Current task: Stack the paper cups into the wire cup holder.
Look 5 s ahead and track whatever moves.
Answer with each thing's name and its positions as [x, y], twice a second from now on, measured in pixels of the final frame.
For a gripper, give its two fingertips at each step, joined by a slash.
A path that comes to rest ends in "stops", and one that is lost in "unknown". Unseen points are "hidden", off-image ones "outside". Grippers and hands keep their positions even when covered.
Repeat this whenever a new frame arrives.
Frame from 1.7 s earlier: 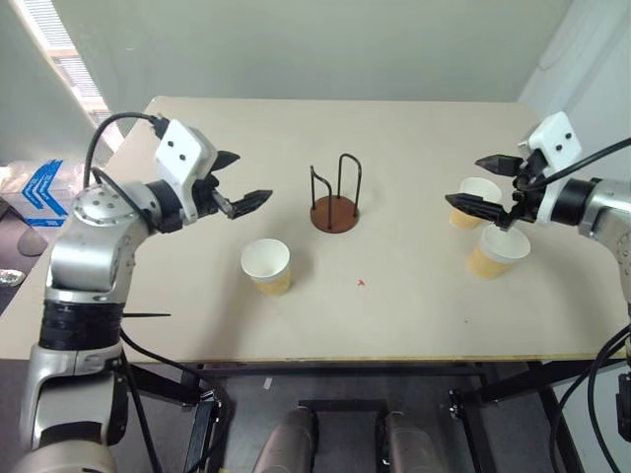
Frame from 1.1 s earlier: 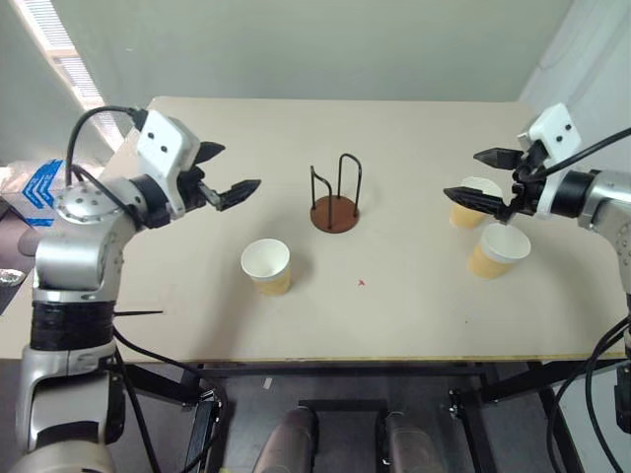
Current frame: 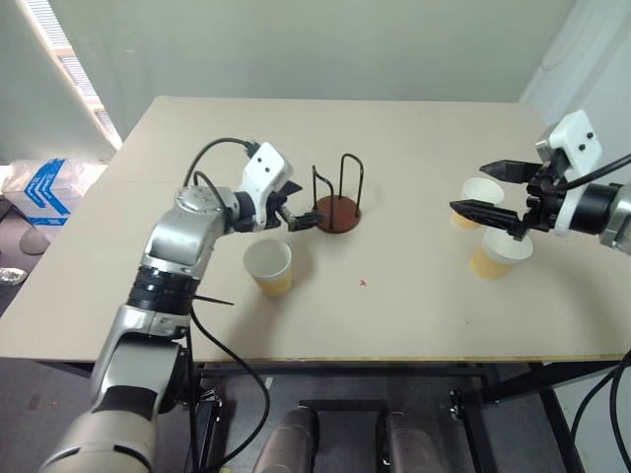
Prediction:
wire cup holder with wooden base: [336, 196] [338, 196] [340, 196] [371, 227] [409, 264] [414, 269] stops
yellow and white paper cup: [477, 203] [477, 203] [477, 203] [477, 203] [477, 203] [477, 203] [477, 203] [477, 201] [475, 195] [471, 184] [448, 184]
left gripper: [303, 188]/[325, 217] [321, 193]/[338, 213] [340, 198]/[351, 209] [371, 232]/[377, 238] [408, 268]/[411, 275] [398, 247]/[397, 275] [364, 204]/[369, 237] [328, 193]/[338, 225] [317, 192]/[328, 224] [303, 199]/[314, 231] [293, 218]/[299, 252]
right gripper: [479, 169]/[450, 204] [481, 169]/[451, 204] [482, 170]/[452, 205] [500, 178]/[473, 216] [522, 184]/[498, 229] [520, 176]/[497, 223] [500, 163]/[478, 207] [478, 167]/[461, 201] [473, 181]/[463, 200] [469, 186]/[462, 196] [455, 188]/[444, 205]

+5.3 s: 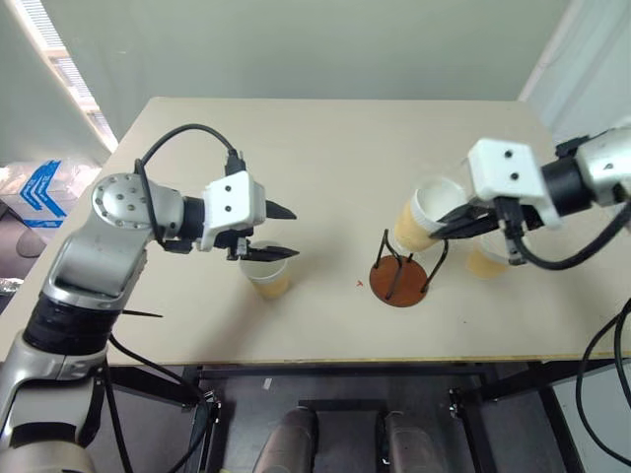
yellow and white paper cup: [430, 215] [409, 254] [406, 262] [406, 262] [406, 262] [406, 262] [406, 262] [410, 264] [423, 269] stops
yellow and white paper cup: [267, 267] [267, 267] [267, 267] [267, 267] [272, 264] [298, 247] [323, 230] [374, 207] [423, 214] [440, 240] [446, 243]
yellow and white paper cup: [502, 251] [502, 251] [502, 251] [502, 251] [502, 251] [502, 251] [502, 251] [505, 253] [517, 259] stops
left gripper: [297, 218]/[300, 253] [294, 216]/[297, 250] [256, 223]/[255, 260] [260, 246]/[252, 282] [267, 257]/[256, 289] [293, 244]/[287, 269] [319, 231]/[318, 249] [370, 212]/[372, 227] [418, 220]/[418, 234] [435, 247]/[433, 260] [442, 250]/[440, 261]
right gripper: [437, 221]/[429, 236] [421, 227]/[424, 246] [421, 194]/[419, 235] [426, 193]/[423, 235] [432, 194]/[429, 237] [455, 199]/[449, 242] [477, 204]/[468, 248] [488, 208]/[476, 251] [513, 209]/[493, 250] [545, 217]/[522, 260] [549, 205]/[526, 254]

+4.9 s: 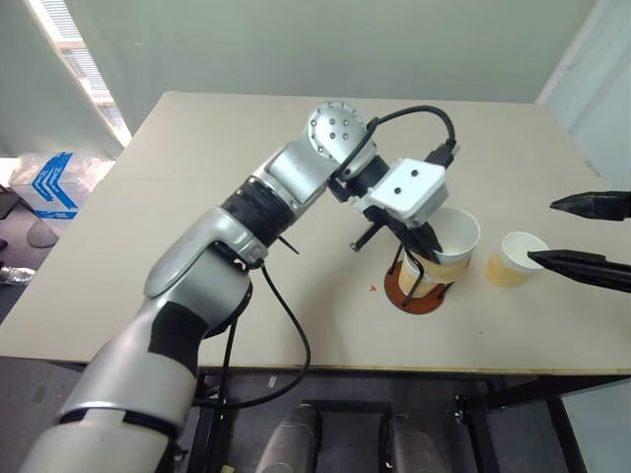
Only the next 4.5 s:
yellow and white paper cup: [447, 244] [445, 235] [437, 248] [430, 261] [427, 261] [423, 259] stops
yellow and white paper cup: [517, 259] [517, 259] [517, 259] [517, 259] [517, 259] [509, 255] [492, 228] [451, 215] [431, 232] [423, 249]
left gripper: [443, 251]/[440, 263] [441, 243]/[439, 255] [442, 241]/[429, 258] [477, 199]/[440, 254] [349, 187]/[347, 236] [335, 186]/[341, 233] [314, 200]/[320, 245] [305, 195]/[312, 240] [303, 194]/[311, 239] [280, 162]/[303, 198]
right gripper: [550, 205]/[527, 254] [544, 206]/[523, 254] [546, 202]/[524, 250] [546, 196]/[523, 242] [514, 228]/[502, 264] [506, 250]/[499, 276] [492, 231]/[485, 246] [454, 223]/[448, 237] [428, 235]/[427, 251] [472, 149]/[450, 182]

